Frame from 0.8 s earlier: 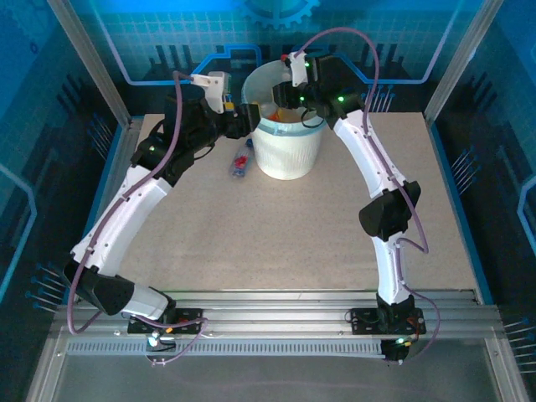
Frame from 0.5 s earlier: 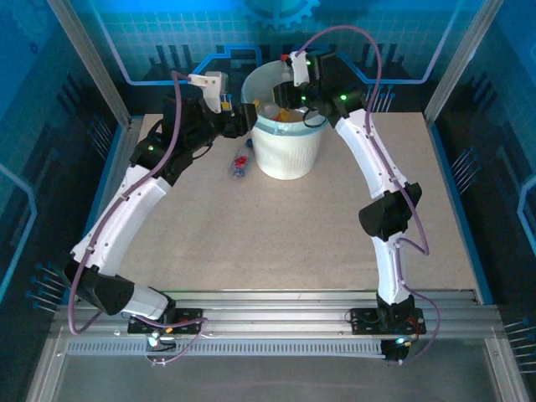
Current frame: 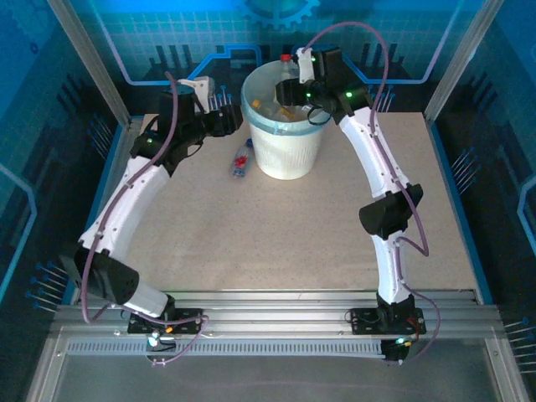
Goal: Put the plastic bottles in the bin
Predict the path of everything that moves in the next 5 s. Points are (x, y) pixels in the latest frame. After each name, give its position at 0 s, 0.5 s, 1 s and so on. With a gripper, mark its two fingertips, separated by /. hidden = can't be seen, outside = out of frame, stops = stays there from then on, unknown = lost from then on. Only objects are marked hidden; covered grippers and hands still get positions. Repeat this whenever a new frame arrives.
clear bottle with blue cap and red label: (242, 159) (242, 159) (242, 159) (241, 158) (241, 158) (241, 157) (239, 156) (239, 144) (244, 116) (248, 87) (257, 90)
left gripper: (207, 107)/(235, 109) (224, 131)/(246, 130) (227, 141)/(247, 141) (229, 152)/(248, 153) (230, 157)/(247, 158) (232, 156)/(247, 158) (232, 156)/(246, 158) (232, 147)/(246, 150) (236, 122)/(250, 125) (240, 97)/(255, 100) (243, 92)/(265, 95)
right gripper: (279, 87)/(300, 79) (284, 90)/(306, 82) (286, 96)/(308, 87) (287, 101)/(311, 92) (289, 103)/(313, 94) (290, 104)/(314, 95) (291, 106)/(315, 95) (291, 106)/(316, 96) (294, 109)/(319, 99) (296, 111)/(321, 101) (298, 113)/(325, 102)

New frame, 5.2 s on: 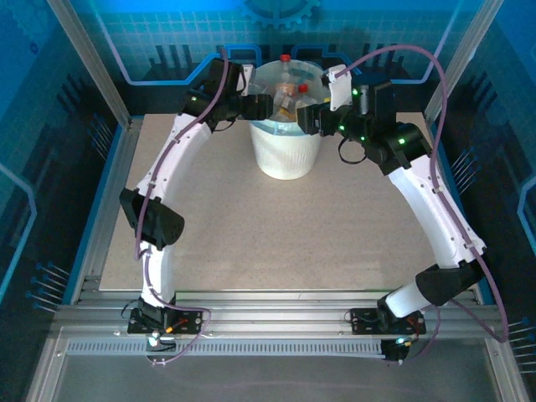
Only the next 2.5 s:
left gripper: (244, 95)/(270, 98) (242, 95)/(268, 97) (181, 150)/(215, 148) (157, 204)/(200, 202) (156, 185)/(196, 188) (165, 183)/(205, 186)
right gripper: (300, 113)/(327, 102) (300, 113)/(327, 102) (325, 146)/(355, 137) (349, 203)/(384, 197) (343, 198)/(380, 191) (344, 191)/(381, 187)

